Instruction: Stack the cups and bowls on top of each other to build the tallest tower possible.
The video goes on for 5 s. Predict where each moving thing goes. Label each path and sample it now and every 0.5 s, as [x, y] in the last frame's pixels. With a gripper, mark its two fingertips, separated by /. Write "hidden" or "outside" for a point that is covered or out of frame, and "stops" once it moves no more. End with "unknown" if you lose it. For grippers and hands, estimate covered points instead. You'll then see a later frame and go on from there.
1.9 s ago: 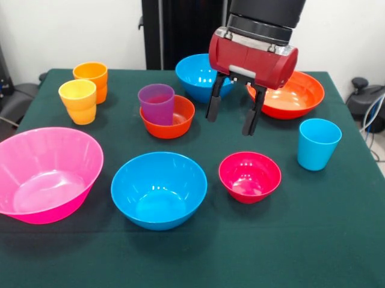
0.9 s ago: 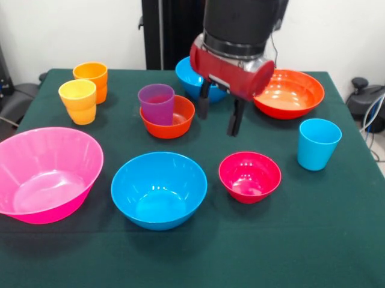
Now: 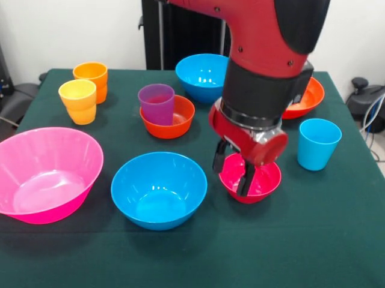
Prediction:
gripper: [238, 192]/[220, 175] [237, 214]/[220, 196] [237, 211]/[221, 193] [232, 183]/[215, 164] [226, 142]/[207, 124] [264, 125]/[245, 108] [277, 129]/[259, 113] [270, 136]/[254, 120] [256, 137]/[242, 120] [249, 138]/[235, 121] [230, 152]/[218, 135]

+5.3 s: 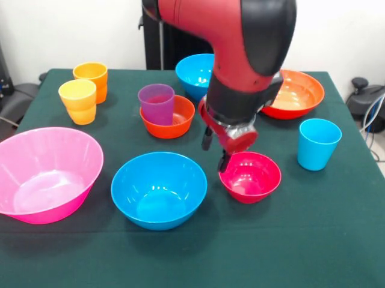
small crimson bowl: [250, 177] [262, 174] stops
gripper: [219, 167]/[208, 150] [214, 183]/[205, 167] [219, 183]/[210, 167] [228, 135]/[216, 118] [244, 78]/[229, 63] [288, 92]/[268, 79] [306, 120]/[285, 107] [300, 128]/[281, 114] [289, 134]/[271, 119] [263, 148]/[249, 133] [246, 150]/[235, 136]

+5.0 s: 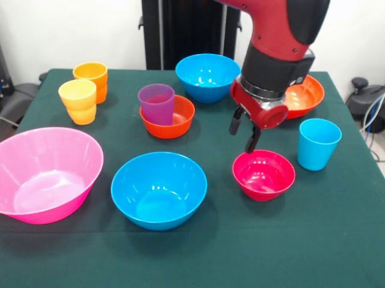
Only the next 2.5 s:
small crimson bowl: [263, 175] [262, 172] [264, 172] [270, 179] [269, 185] [269, 183]
gripper: [246, 150]/[235, 136] [249, 161]/[239, 147] [258, 175]/[248, 160] [260, 185]/[250, 171] [256, 186]/[249, 175] [253, 159]/[253, 159]

